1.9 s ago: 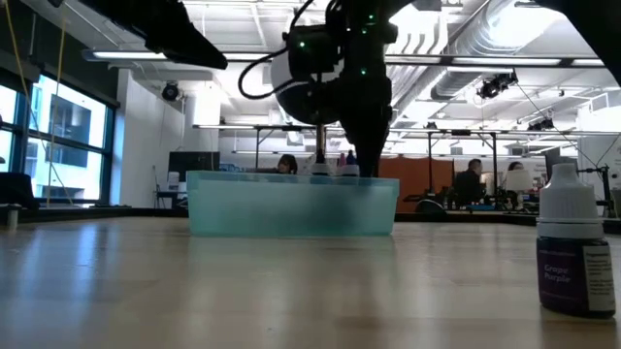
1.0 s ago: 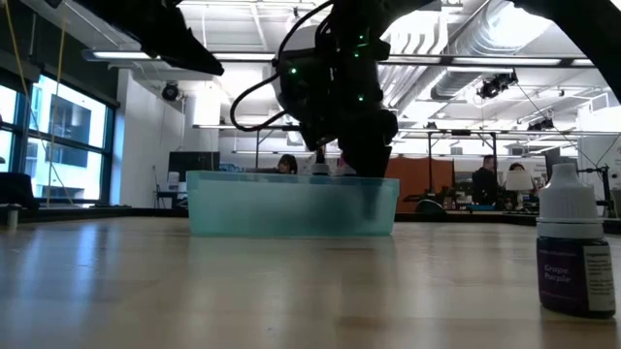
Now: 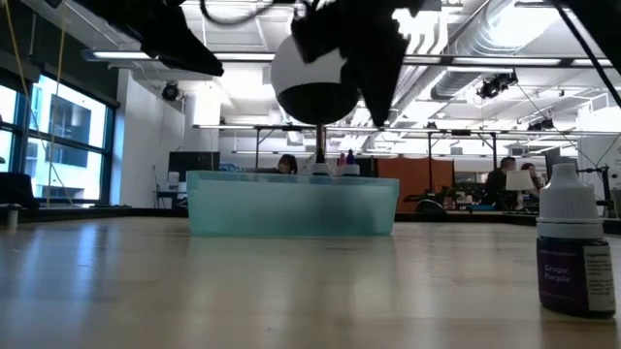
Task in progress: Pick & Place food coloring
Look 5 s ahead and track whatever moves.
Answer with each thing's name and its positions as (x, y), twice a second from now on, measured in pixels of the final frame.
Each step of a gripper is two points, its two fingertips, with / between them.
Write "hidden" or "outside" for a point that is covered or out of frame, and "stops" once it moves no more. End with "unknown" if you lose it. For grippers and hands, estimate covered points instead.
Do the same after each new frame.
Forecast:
purple food coloring bottle: (574, 242) (574, 242) (574, 242) (571, 242) (585, 243) (504, 222) (400, 185) (338, 161) hidden hidden hidden
robot's left gripper: (222, 72)/(220, 67) (221, 72)/(220, 66) (221, 71)/(219, 64) (220, 72)/(219, 64) (218, 76)/(216, 69) (216, 79)/(214, 72) (183, 101)/(182, 100) (177, 107)/(174, 107) stops
robot's right gripper: (386, 125)/(382, 130) outside/(419, 17) (571, 151)/(512, 163) (587, 202)/(530, 201) (594, 241)/(538, 234) (499, 227)/(482, 226) (359, 141)/(359, 141) (331, 164)/(332, 165) (345, 211)/(346, 210) (348, 213)/(348, 211) (338, 160)/(337, 160)

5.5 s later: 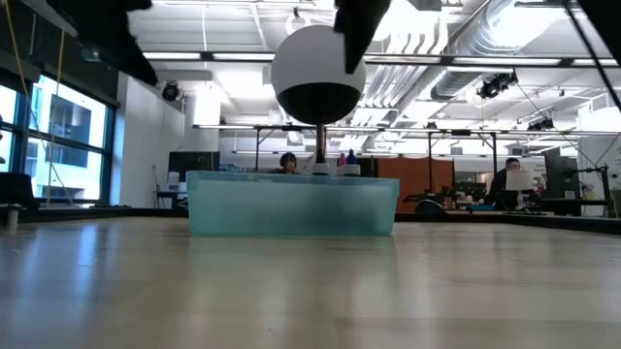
robot's left gripper: (161, 85)/(159, 80) (118, 29)/(111, 13) outside (161, 30)/(155, 16) (165, 56)/(161, 44) (166, 62)/(159, 50) (166, 74)/(159, 63) (166, 82)/(159, 71) stops
robot's right gripper: (350, 72)/(348, 77) (387, 71)/(379, 79) (438, 58)/(431, 66) (473, 74)/(463, 81) (482, 84)/(471, 90) (485, 91)/(474, 97) (487, 98)/(475, 105) stops

